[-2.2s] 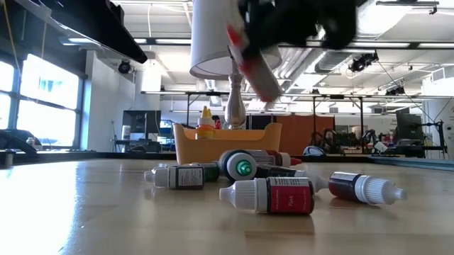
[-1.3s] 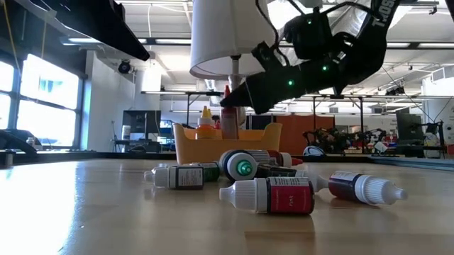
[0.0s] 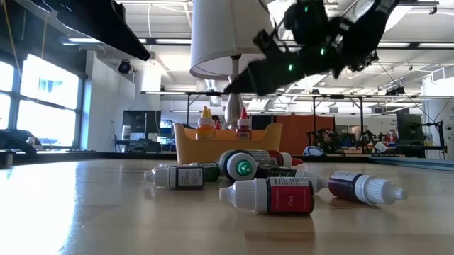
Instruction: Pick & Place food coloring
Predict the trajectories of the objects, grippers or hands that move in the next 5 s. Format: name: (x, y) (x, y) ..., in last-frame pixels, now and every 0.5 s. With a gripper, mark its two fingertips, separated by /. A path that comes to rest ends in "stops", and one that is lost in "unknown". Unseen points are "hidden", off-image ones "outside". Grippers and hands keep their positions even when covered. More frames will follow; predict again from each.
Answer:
large dark red food coloring bottle: (264, 159) (264, 159) (264, 159) (264, 159) (264, 159) (261, 143) (254, 103) (257, 113) (260, 123) (262, 132) (259, 137)
robot's left gripper: (149, 55)/(146, 54) (150, 55)/(147, 52) (154, 49)/(153, 45) (156, 47)/(156, 43) (156, 46)/(156, 43) (155, 48)/(154, 45) stops
robot's right gripper: (223, 90)/(228, 89) (276, 103)/(266, 104) (294, 147)/(284, 141) (289, 144)/(278, 142) (284, 174)/(274, 169) (282, 171)/(275, 168) (275, 110)/(270, 109) (281, 91)/(274, 88) (288, 118)/(280, 115) (281, 122)/(273, 119) (275, 121)/(266, 115)

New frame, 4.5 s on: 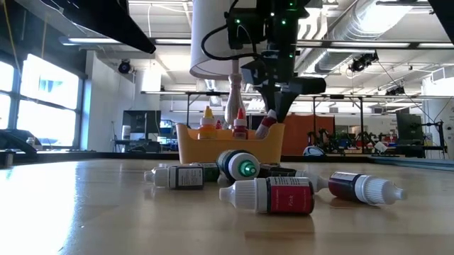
large green food coloring bottle: (238, 165) (238, 165) (238, 165) (238, 165) (238, 165) (225, 165) (203, 165) (166, 165) (178, 164) (187, 163) (189, 163)
small black bottle with white label: (177, 177) (177, 177) (177, 177) (177, 177) (177, 177) (170, 177) (160, 177) (129, 177) stops
small green dropper bottle: (192, 173) (192, 173) (192, 173) (192, 173) (192, 173) (179, 173) (158, 174) (122, 174) (118, 174) stops
small dark bottle with white cap: hidden hidden hidden hidden hidden hidden hidden (122, 169) (113, 168) (109, 168) (109, 168)
robot's left gripper: (155, 48)/(152, 48) (155, 48)/(152, 48) (154, 49)/(151, 48) (143, 61)/(127, 57) (172, 73)/(154, 72) (181, 84)/(167, 87) (182, 104)/(161, 116) (184, 134)/(164, 149) (187, 143)/(166, 158) (208, 131)/(192, 143) (229, 139)/(216, 150)
robot's right gripper: (281, 122)/(273, 119) (275, 121)/(266, 115) (295, 104)/(286, 99) (266, 67)/(261, 74) (253, 121)/(254, 122) (251, 155)/(252, 151) (225, 179)/(226, 175) (199, 168)/(201, 163) (228, 157)/(228, 153) (273, 65)/(273, 64) (319, 13)/(319, 13)

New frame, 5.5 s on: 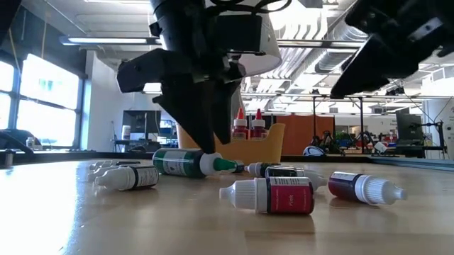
large green food coloring bottle: (192, 163) (190, 163) (184, 162) (179, 162) (176, 162) (174, 161) (192, 125) hidden hidden (205, 115) (207, 132)
robot's left gripper: (224, 144)/(210, 154) (219, 155)/(205, 165) (217, 171)/(203, 182) (213, 170)/(198, 181) (204, 171)/(188, 180) (201, 172)/(189, 178) (241, 98)/(236, 99) outside (214, 48)/(217, 44) (218, 94)/(222, 91) (214, 116)/(219, 114)
robot's right gripper: (332, 91)/(332, 91) (341, 100)/(341, 100) (340, 99)/(340, 99) (340, 99)/(340, 99) (340, 99)/(340, 99) (340, 99)/(340, 99) (340, 98)/(340, 98) (341, 91)/(341, 91) (339, 83)/(339, 83) stops

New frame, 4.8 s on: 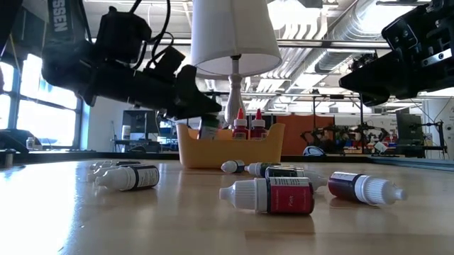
large green food coloring bottle: (208, 130) (207, 133) (207, 133) (209, 132) (208, 133) (201, 135) (196, 135) stops
large orange food coloring bottle: hidden hidden hidden (223, 137) (224, 137) (217, 137) (211, 137) stops
small teal-label dropper bottle: (264, 170) (264, 170) (264, 170) (264, 170) (264, 170) (264, 170) (264, 170) (264, 170) (264, 170) (262, 164) (245, 118)
robot's left gripper: (215, 111)/(220, 108) (212, 122)/(217, 120) (213, 121)/(218, 119) (216, 117)/(222, 115) (214, 121)/(220, 119) (212, 122)/(220, 121) (216, 94)/(224, 91) (200, 46)/(203, 40) (184, 62)/(184, 53) (147, 95)/(140, 83) (123, 135)/(113, 131)
robot's right gripper: (339, 82)/(339, 82) (340, 82)/(340, 82) (340, 82)/(339, 82) (274, 74)/(274, 74) (221, 114)/(221, 114) (221, 116)/(221, 116) (220, 107)/(220, 107) (255, 57)/(255, 57) (264, 148)/(265, 148) (265, 181)/(267, 179) (239, 116)/(241, 116)

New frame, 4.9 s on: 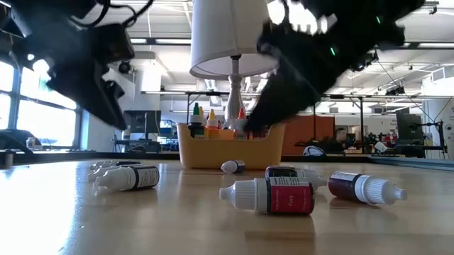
small teal-label dropper bottle: (248, 125) (236, 105) (242, 120) hidden hidden hidden hidden hidden hidden hidden hidden
small dark bottle with white cap: (109, 168) (109, 168) (123, 161) (173, 124) (221, 81) hidden hidden hidden hidden hidden hidden
small navy dropper bottle: (291, 174) (291, 174) (291, 174) (291, 174) (291, 174) (294, 174) (306, 174) hidden hidden hidden hidden
small purple dropper bottle: (297, 181) (297, 181) (297, 181) (297, 181) (297, 181) (297, 181) (296, 182) (293, 183) (288, 183) (283, 183) (282, 183)
small maroon bottle with white label: hidden hidden hidden hidden hidden hidden (266, 177) (247, 178) stops
robot's left gripper: (127, 126)/(117, 121) (117, 172)/(108, 173) (122, 170)/(116, 171) (171, 123)/(171, 123) (218, 109)/(219, 109) (232, 109)/(236, 108) (232, 62)/(232, 57) (190, 63)/(188, 60) (185, 65)/(185, 63) stops
robot's right gripper: (245, 130)/(246, 130) (241, 120)/(244, 119) (235, 116)/(240, 115) (244, 100)/(247, 100) (290, 112)/(290, 114) (287, 137)/(280, 141) (285, 195)/(280, 191) (299, 138)/(295, 138) outside outside outside

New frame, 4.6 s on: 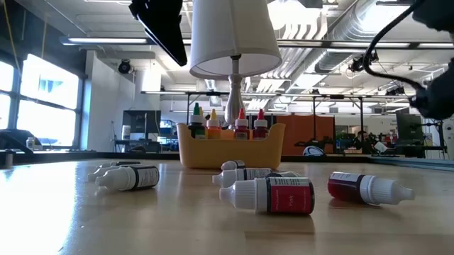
small navy dropper bottle: hidden hidden hidden (428, 172) (427, 170) (406, 164) (241, 91) (233, 133) hidden hidden hidden
robot's left gripper: (184, 65)/(185, 63) (186, 65)/(186, 64) (186, 64)/(187, 64) (186, 65)/(186, 64) (186, 65)/(186, 64) (166, 36)/(166, 39) outside (120, 46)/(119, 44) (127, 112)/(121, 108) (129, 152)/(116, 155) (132, 171)/(120, 179)
robot's right gripper: outside outside outside (410, 164)/(417, 167) (422, 186)/(422, 185) (386, 168)/(387, 169) (232, 92)/(235, 93) (218, 121)/(223, 122) (212, 104)/(213, 107) (205, 98)/(207, 101) (205, 95)/(205, 102)

